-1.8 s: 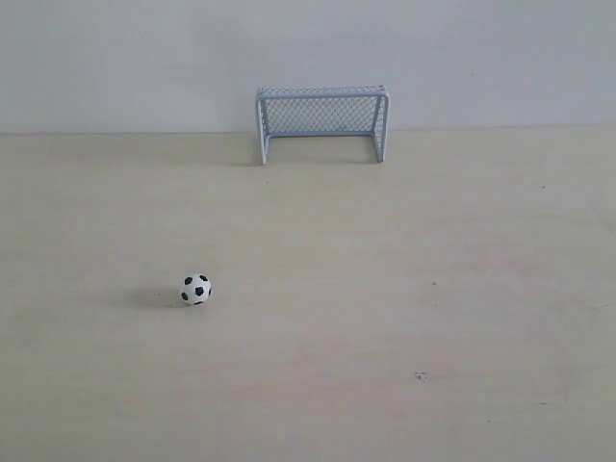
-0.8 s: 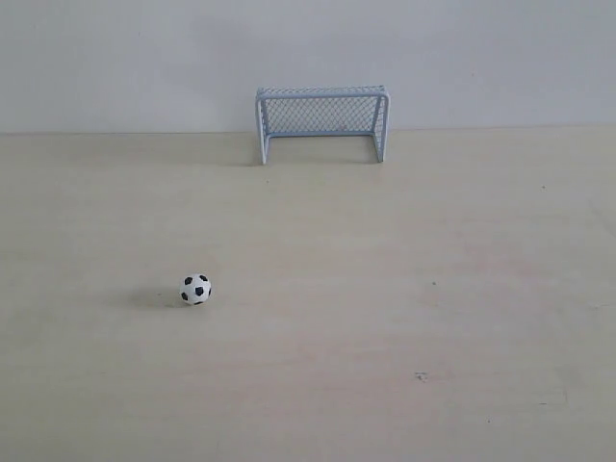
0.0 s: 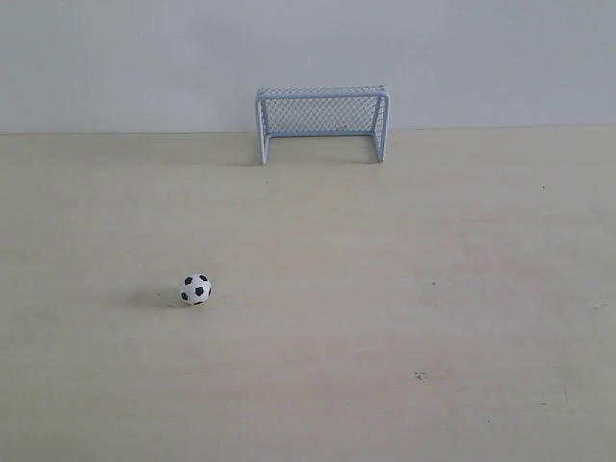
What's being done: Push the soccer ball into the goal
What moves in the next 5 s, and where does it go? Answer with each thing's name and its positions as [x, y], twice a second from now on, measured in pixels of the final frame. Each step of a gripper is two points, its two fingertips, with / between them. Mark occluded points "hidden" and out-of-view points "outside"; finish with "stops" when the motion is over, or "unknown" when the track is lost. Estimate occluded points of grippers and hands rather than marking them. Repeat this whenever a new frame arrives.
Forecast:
robot's right gripper: outside outside outside outside outside outside [580, 94]/[580, 94] [519, 90]/[519, 90] [356, 135]/[356, 135] [286, 161]/[286, 161] [225, 181]/[225, 181]

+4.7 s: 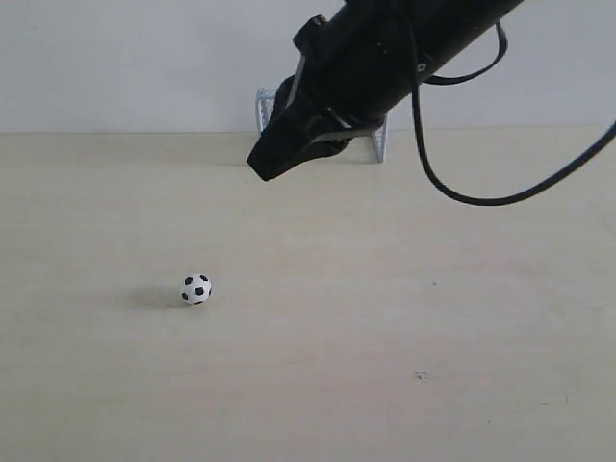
robot's right gripper: [258, 165]/[258, 165] [216, 188]/[216, 188] [193, 199]/[193, 199] [155, 258]/[155, 258] [138, 307]/[138, 307] [117, 296]/[117, 296] [115, 295]/[115, 295] [145, 297]/[145, 297] [144, 333]/[144, 333] [167, 323]/[167, 323] [158, 317]/[158, 317]

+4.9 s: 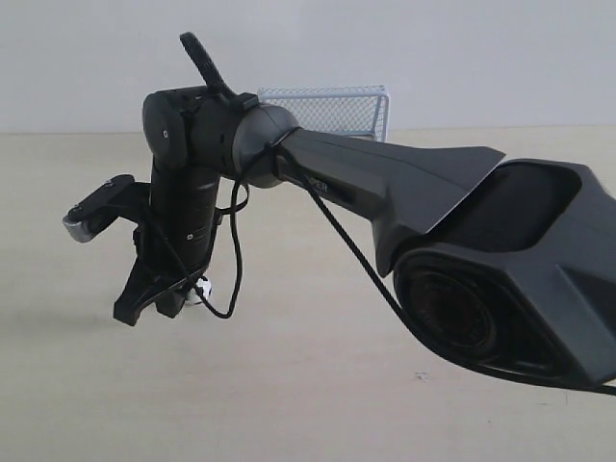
small black-and-white soccer ball: [195, 290] [195, 290] [274, 181] [341, 184] [411, 207] [496, 272] hidden hidden hidden hidden hidden
robot's right gripper: [168, 313]/[168, 313] [137, 324]/[137, 324] [208, 268]/[208, 268] [145, 270]/[145, 270] [141, 196]/[141, 196] [207, 190]/[207, 190] [263, 170]/[263, 170] [337, 103]/[337, 103] [468, 58]/[468, 58] outside outside

